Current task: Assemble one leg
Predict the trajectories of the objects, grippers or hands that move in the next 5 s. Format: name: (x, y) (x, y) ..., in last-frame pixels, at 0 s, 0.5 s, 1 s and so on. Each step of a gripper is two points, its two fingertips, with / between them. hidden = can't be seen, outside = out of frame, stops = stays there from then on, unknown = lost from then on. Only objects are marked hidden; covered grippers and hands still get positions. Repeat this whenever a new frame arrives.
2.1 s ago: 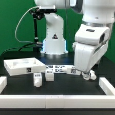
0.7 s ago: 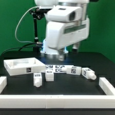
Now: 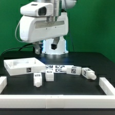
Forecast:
white table leg: (49, 75) (49, 75) (49, 75) (49, 75) (49, 75) (50, 75) (51, 75) (53, 73) (52, 73) stops
gripper: (40, 53)/(52, 49) (37, 61)/(51, 58) (38, 61)/(53, 58) (40, 66)/(56, 63) (44, 71)/(60, 70) (42, 75)/(57, 73) (47, 74)/(54, 73) (50, 72)/(56, 72) (48, 72)/(54, 72) (42, 66)/(56, 65) (21, 56)/(35, 54)

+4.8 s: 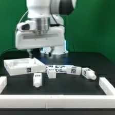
white square tabletop: (24, 66) (24, 66) (24, 66) (25, 66) (27, 66) (32, 67) (34, 68) stops
white table leg: (52, 73) (52, 73) (52, 73) (52, 73) (53, 74) (66, 85) (75, 92) stops
gripper: (31, 58)/(46, 56) (19, 56)/(34, 55) (5, 60)/(20, 58) outside/(14, 67) (5, 68)/(10, 67) (16, 56)/(16, 56) (19, 56)/(19, 56) (22, 56)/(28, 55) (24, 55)/(40, 54) (31, 54)/(48, 54) (49, 61)/(65, 66)

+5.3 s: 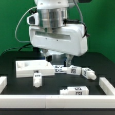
white table leg: (75, 92) (75, 92) (75, 92) (75, 91) (62, 79) (48, 67) (33, 66) (19, 80) (20, 84) stops
gripper: (50, 62)/(66, 66) (61, 75)/(76, 82) (67, 85)/(82, 92) (67, 88)/(81, 95) (66, 86)/(73, 88) (36, 58)/(43, 59) (32, 62)/(39, 62) (17, 80)/(24, 82) (16, 82)/(25, 84) (11, 70)/(28, 71) (14, 58)/(31, 59)

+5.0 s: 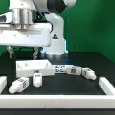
white square tabletop: (34, 68) (34, 68) (34, 68) (34, 68) (34, 68) (34, 68) (37, 68) (42, 62) (46, 56) (52, 63) (58, 71)
gripper: (14, 58)/(31, 59) (7, 57)/(23, 57) (5, 56)/(20, 57) (11, 64)/(25, 63) (12, 68)/(27, 66) (13, 69)/(28, 67) (18, 68)/(23, 68) (20, 68)/(21, 68) (29, 54)/(30, 54) (38, 67)/(39, 67) (38, 69)/(39, 69)

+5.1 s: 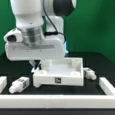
white square tabletop: (59, 72) (65, 79) (70, 84) (79, 86) (84, 88) stops
gripper: (38, 69)/(39, 69) (45, 82)/(47, 82) (46, 83)/(47, 83) (57, 89)/(59, 89) (57, 89)/(60, 89) (55, 75)/(74, 76) (57, 70)/(76, 71) (67, 58)/(85, 59) (70, 59)/(88, 60) (73, 57)/(87, 56) (73, 65)/(82, 62)

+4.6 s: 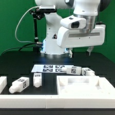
white table leg: (72, 70) (72, 70) (72, 70) (72, 70) (70, 69) (62, 69) (61, 69) stops
gripper: (73, 57)/(86, 56) (73, 66)/(82, 62) (71, 70)/(79, 67) (71, 72)/(78, 69) (71, 70)/(75, 69) (59, 70)/(65, 69) (57, 70)/(65, 69) (55, 68)/(70, 67) (52, 65)/(66, 65) (52, 67)/(67, 67) (53, 69)/(67, 69)

